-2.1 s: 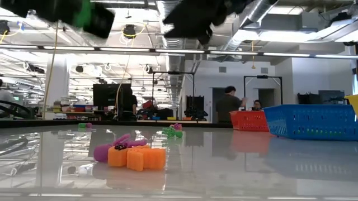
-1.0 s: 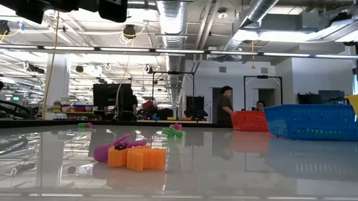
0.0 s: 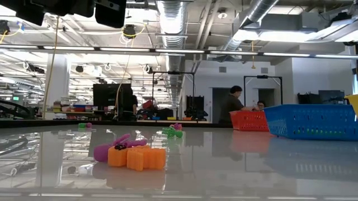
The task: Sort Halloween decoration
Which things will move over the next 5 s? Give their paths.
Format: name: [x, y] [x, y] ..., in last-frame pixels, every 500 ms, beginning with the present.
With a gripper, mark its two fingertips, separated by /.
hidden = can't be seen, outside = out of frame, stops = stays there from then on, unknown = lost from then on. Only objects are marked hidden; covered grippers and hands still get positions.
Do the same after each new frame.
purple toy skeleton: [119, 148] [119, 148] [119, 148] [119, 148] [119, 148] [119, 148] [119, 148] [119, 148] [119, 148] [114, 147] [110, 147]
orange pumpkin decoration: [137, 157] [137, 157] [137, 157] [137, 157] [137, 157] [137, 157] [137, 157] [137, 157] [137, 157] [132, 153] [128, 149]
robot's left gripper: outside outside outside [121, 4]/outside [114, 27]/[95, 16] [113, 32]/[94, 21] [112, 32]/[94, 21] [101, 53]/[83, 43] [103, 49]/[85, 40] [103, 49]/[84, 40] [92, 60]/[73, 49]
robot's right gripper: outside outside outside [123, 14]/[122, 16] [256, 70]/[252, 71] [295, 82]/[292, 82] [300, 99]/[296, 98] [207, 9]/[200, 31] [113, 94]/[121, 102] [111, 112]/[118, 120] [114, 160]/[124, 158]

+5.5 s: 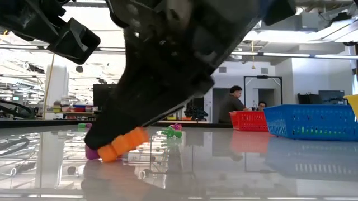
purple toy skeleton: [106, 146] [151, 108] [196, 70] hidden hidden hidden hidden hidden hidden hidden hidden
orange pumpkin decoration: [123, 144] [130, 148] [137, 153] [139, 154] stops
green toy skeleton: [172, 132] [172, 132] [172, 132] [172, 132] [172, 132] [172, 132] [172, 132] [172, 132] [172, 132] [172, 132] [180, 125]
robot's left gripper: [80, 53]/[57, 41] [71, 49]/[45, 36] [71, 49]/[46, 37] [77, 50]/[53, 39] [82, 44]/[59, 32] [82, 45]/[59, 33] [90, 58]/[70, 51] [100, 102]/[82, 96] [161, 82]/[157, 80] [173, 131]/[172, 132] [164, 147]/[164, 148]
robot's right gripper: [110, 164]/[115, 161] [121, 101]/[121, 101] [180, 53]/[180, 54] [232, 81]/[232, 81] [246, 106]/[248, 105] [248, 112]/[251, 111] [238, 103]/[243, 99] [223, 67]/[226, 65] [222, 49]/[223, 48] [226, 53]/[226, 51] [227, 51]/[227, 49]

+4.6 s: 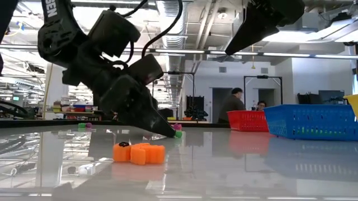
green toy skeleton: [172, 132] [185, 118] [221, 76] [261, 63] [289, 105] [307, 130] stops
small purple decoration: [88, 125] [88, 125] [88, 125] [88, 125] [88, 125] [88, 125] [88, 125] [88, 125] [95, 125] [100, 125] [101, 125]
robot's left gripper: [172, 136]/[170, 137] [169, 141]/[168, 141] [228, 74]/[228, 74] [255, 49]/[256, 49] [300, 90]/[301, 89] [265, 93]/[272, 90] [137, 78]/[135, 78] [91, 107]/[93, 108] [90, 123]/[97, 123] [93, 125]/[98, 126] [102, 121]/[107, 121]
robot's right gripper: [226, 52]/[226, 50] [228, 48]/[228, 47] outside outside outside outside [234, 4]/[234, 4] [213, 22]/[213, 22] [210, 23]/[210, 24] [209, 26]/[209, 26] [210, 27]/[210, 27]

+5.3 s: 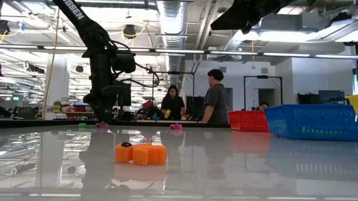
small purple decoration: [102, 125] [97, 125] [124, 111] [212, 94] [244, 103] hidden hidden hidden hidden hidden hidden
robot's left gripper: [104, 122]/[107, 122] [101, 127]/[102, 127] [129, 113]/[129, 113] [215, 88]/[215, 88] [246, 98]/[247, 97] [226, 98]/[233, 94] [152, 63]/[155, 64] [135, 47]/[134, 41] [127, 60]/[123, 57] [122, 71]/[118, 68] [121, 74]/[116, 70]
robot's right gripper: [210, 27]/[210, 27] [219, 29]/[219, 29] [248, 9]/[248, 10] [248, 15]/[248, 16] [253, 35]/[253, 35] [252, 35]/[252, 35] [247, 45]/[247, 45] [210, 65]/[210, 65] [174, 88]/[176, 89] [167, 120]/[174, 120] [170, 125]/[176, 124]

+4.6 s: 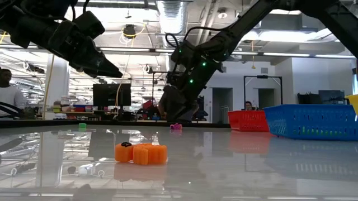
orange pumpkin decoration: [141, 154] [141, 154] [141, 154] [141, 154] [141, 154] [141, 154] [141, 154] [141, 154] [140, 156] [224, 100] hidden
robot's left gripper: [121, 74]/[117, 70] [121, 72]/[117, 68] [121, 71]/[116, 66] [116, 74]/[108, 69] [114, 76]/[106, 71] [114, 76]/[106, 71] [115, 74]/[107, 68] [112, 77]/[104, 71] stops
robot's right gripper: [167, 119]/[173, 119] [171, 126]/[177, 125] [179, 131]/[180, 131] [173, 99]/[173, 99] [173, 64]/[174, 65] [168, 73]/[165, 80] [131, 64]/[127, 77] [136, 127]/[137, 117] [146, 171]/[145, 160] [212, 95]/[212, 95] outside

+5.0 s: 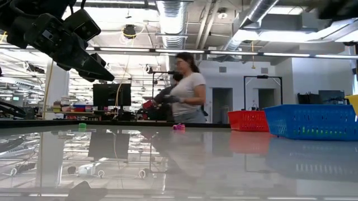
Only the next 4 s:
robot's left gripper: [112, 77]/[104, 72] [112, 77]/[104, 71] [99, 68]/[85, 57] outside outside [76, 47]/[56, 47] [73, 62]/[49, 59] stops
robot's right gripper: outside outside outside [283, 22]/[274, 35] [209, 50]/[212, 52] [171, 94]/[176, 96] [174, 125]/[179, 125] [174, 131]/[179, 131] [178, 132]/[179, 132]

